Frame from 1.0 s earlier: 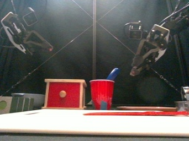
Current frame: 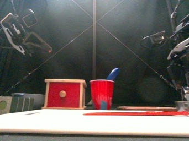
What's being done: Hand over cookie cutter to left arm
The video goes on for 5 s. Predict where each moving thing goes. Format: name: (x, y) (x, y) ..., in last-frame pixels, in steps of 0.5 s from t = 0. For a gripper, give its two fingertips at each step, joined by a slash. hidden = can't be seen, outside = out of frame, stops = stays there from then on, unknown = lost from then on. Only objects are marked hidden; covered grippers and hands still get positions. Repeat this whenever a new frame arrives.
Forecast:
metal cookie cutter: (185, 102) (184, 102) (172, 96) (146, 84) (110, 77) (90, 74) (86, 73) (86, 74) (85, 74) (81, 74) (66, 71)
left gripper: (52, 49)/(50, 52) (50, 51)/(49, 54) (50, 52)/(48, 54) (53, 51)/(52, 55) (61, 49)/(62, 55) (74, 56)/(74, 62) (82, 61)/(81, 68) (85, 63)/(83, 69) (87, 65)/(85, 69) (84, 66)/(81, 69) (67, 63)/(65, 66)
right gripper: (178, 91)/(188, 92) (180, 99)/(186, 100) (173, 95)/(176, 96) (147, 80)/(150, 80) (113, 73)/(115, 74) (95, 70)/(97, 72) (91, 70)/(94, 71) (90, 69)/(94, 71) (89, 68)/(94, 71) (94, 65)/(98, 68) (106, 64)/(108, 65)

